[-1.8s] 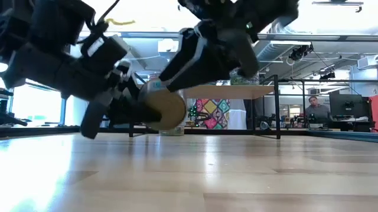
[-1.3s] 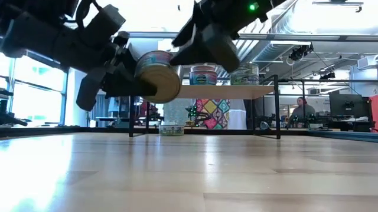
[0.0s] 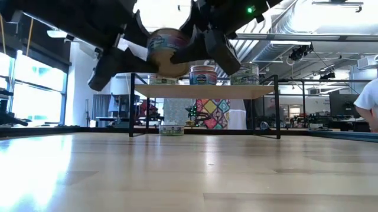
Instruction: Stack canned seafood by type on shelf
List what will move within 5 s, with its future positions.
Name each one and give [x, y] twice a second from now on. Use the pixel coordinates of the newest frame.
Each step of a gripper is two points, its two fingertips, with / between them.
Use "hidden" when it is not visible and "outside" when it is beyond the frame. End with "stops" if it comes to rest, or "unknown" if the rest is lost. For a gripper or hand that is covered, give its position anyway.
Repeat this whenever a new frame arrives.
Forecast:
pink and blue salmon can: [169, 53] [197, 24] [204, 56] [203, 60] [203, 62] stops
robot's left gripper: [162, 52]/[158, 70] [133, 67]/[134, 82] [122, 80]/[125, 91] [122, 79]/[125, 91] [122, 80]/[125, 91] [120, 79]/[123, 90] [109, 89]/[112, 99] [98, 108]/[104, 113] [116, 115]/[121, 119] [123, 119]/[128, 123] [131, 116]/[135, 119]
robot's right gripper: [173, 57]/[172, 45] [200, 20]/[203, 12] [202, 57]/[203, 50] [202, 66]/[202, 56] [205, 68]/[204, 56] [193, 49]/[191, 45] [181, 99]/[189, 99] [208, 86]/[213, 85] [274, 99]/[281, 100] [287, 125]/[295, 123] [287, 130]/[294, 125]

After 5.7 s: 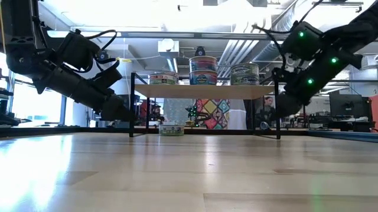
pink and blue salmon can: [203, 64] [201, 61] [203, 53] [205, 47] stops
wooden shelf with black frame: [204, 98] [203, 96] [205, 93] [207, 91] stops
green Bumble Bee tuna can: [164, 79] [160, 77] [157, 71] [156, 67] stops
pink and blue salmon can: [203, 78] [201, 75] [203, 69] [206, 65] stops
olive green seafood can: [245, 69] [245, 67] [251, 60] [257, 55] stops
olive green seafood can: [245, 80] [245, 78] [251, 73] [258, 68] stops
robot's left gripper: [132, 116]/[136, 120] [133, 117]/[136, 121] [126, 131]/[126, 135] [117, 138]/[114, 142] [115, 140]/[109, 144] [102, 143]/[92, 147] [83, 134]/[72, 133] [107, 51]/[97, 40] [148, 37]/[151, 36] [152, 97]/[152, 97] [158, 105]/[158, 105]
robot's right gripper: [271, 120]/[276, 115] [266, 118]/[269, 115] [283, 127]/[283, 124] [302, 132]/[301, 131] [307, 133]/[306, 131] [331, 130]/[327, 124] [333, 125]/[328, 119] [340, 96]/[332, 100] [322, 78]/[314, 82] [313, 63]/[308, 71] [272, 80]/[270, 88]

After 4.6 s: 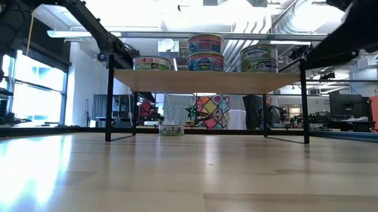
robot's left gripper: [153, 101]/[153, 101] [159, 107]/[159, 107] [160, 120]/[160, 120] [166, 122]/[166, 122] [166, 126]/[166, 126] [161, 128]/[161, 128] [160, 125]/[160, 125] [159, 122]/[159, 122] [159, 128]/[159, 128] [160, 131]/[160, 131] [164, 132]/[164, 132]
robot's right gripper: [306, 59]/[300, 68] [266, 95]/[264, 99] [210, 125]/[223, 120] [206, 122]/[220, 119] [206, 122]/[220, 119] [206, 123]/[220, 119] [207, 124]/[221, 119] [208, 125]/[221, 120] stops

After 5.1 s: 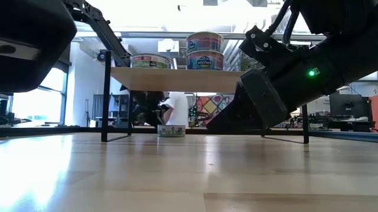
robot's left gripper: [165, 132]/[165, 132] [168, 132]/[168, 132] [170, 131]/[170, 131] [175, 129]/[175, 129] [175, 132]/[175, 132] [172, 134]/[172, 134] [171, 134]/[171, 134] [172, 123]/[172, 123] [175, 89]/[175, 89] [170, 10]/[170, 10] outside
robot's right gripper: [209, 127]/[222, 121] [210, 128]/[223, 123] [211, 129]/[224, 123] [210, 129]/[224, 123] [211, 129]/[224, 123] [211, 129]/[224, 123] [211, 130]/[224, 124] [211, 130]/[224, 124] [223, 118]/[235, 113] [329, 44]/[304, 55] [360, 13]/[329, 34]

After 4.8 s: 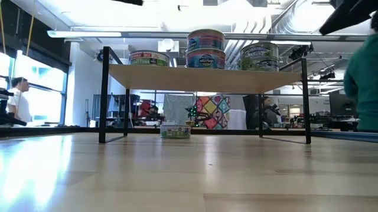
pink and blue salmon can: [206, 41] [206, 41] [206, 41] [206, 41] [206, 41] [206, 42] [205, 44] [203, 50] [201, 56] [202, 60] [204, 63]
wooden shelf with black frame: [204, 87] [204, 87] [204, 87] [204, 87] [204, 87] [204, 88] [205, 89] [204, 91] [202, 94] [203, 96] [204, 97]
green Bumble Bee tuna can: [149, 60] [149, 60] [149, 60] [149, 60] [149, 60] [150, 62] [152, 64] [154, 68] [156, 73] [161, 76] [164, 78]
pink and blue salmon can: [206, 59] [206, 59] [206, 59] [206, 59] [206, 59] [206, 60] [205, 62] [203, 67] [201, 71] [203, 75] [204, 77]
olive green seafood can: [259, 51] [259, 51] [259, 51] [259, 51] [259, 51] [259, 52] [258, 53] [253, 57] [248, 62] [247, 66] [246, 68]
olive green seafood can: [260, 65] [260, 65] [260, 65] [260, 65] [260, 65] [259, 65] [258, 66] [253, 70] [248, 74] [247, 77] [246, 79]
robot's left gripper: [145, 4]/[145, 4] outside [72, 71]/[70, 68] [92, 51]/[96, 47] [104, 58]/[111, 57] [110, 64]/[115, 65] [112, 68]/[115, 69] [116, 72]/[119, 75] [119, 78]/[122, 82] [126, 82]/[128, 86] [130, 86]/[133, 90]
robot's right gripper: [352, 15]/[322, 31] [376, 40]/[345, 59] outside/[360, 104] [321, 57]/[319, 60] [333, 62]/[335, 63] [308, 71]/[311, 72] [296, 69]/[298, 70] [286, 71]/[288, 71] [279, 79]/[281, 79] [277, 84]/[280, 83] [274, 85]/[277, 84]

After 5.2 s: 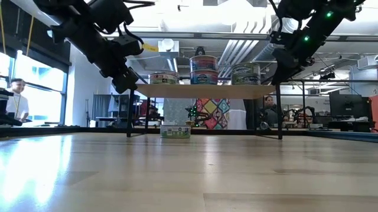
green Bumble Bee tuna can: [175, 131] [175, 131] [175, 131] [175, 131] [175, 131] [176, 131] [178, 132] [191, 136] [181, 136] [185, 136] [194, 137]
robot's left gripper: [130, 87]/[132, 91] [129, 88]/[132, 92] [124, 92]/[128, 98] [105, 99]/[109, 106] [120, 101]/[119, 103] [169, 113]/[173, 120] [180, 128]/[184, 135] [187, 132]/[185, 138] [168, 119]/[163, 128] [177, 128]/[170, 140] [181, 145]/[180, 148]
robot's right gripper: [273, 85]/[276, 84] [272, 85]/[274, 84] [270, 84]/[275, 82] [277, 79]/[282, 77] [290, 70]/[292, 73] [286, 92]/[283, 98] [272, 99]/[271, 102] [267, 99]/[267, 102] [266, 97]/[266, 101] [266, 98]/[266, 101] [264, 99]/[265, 102]

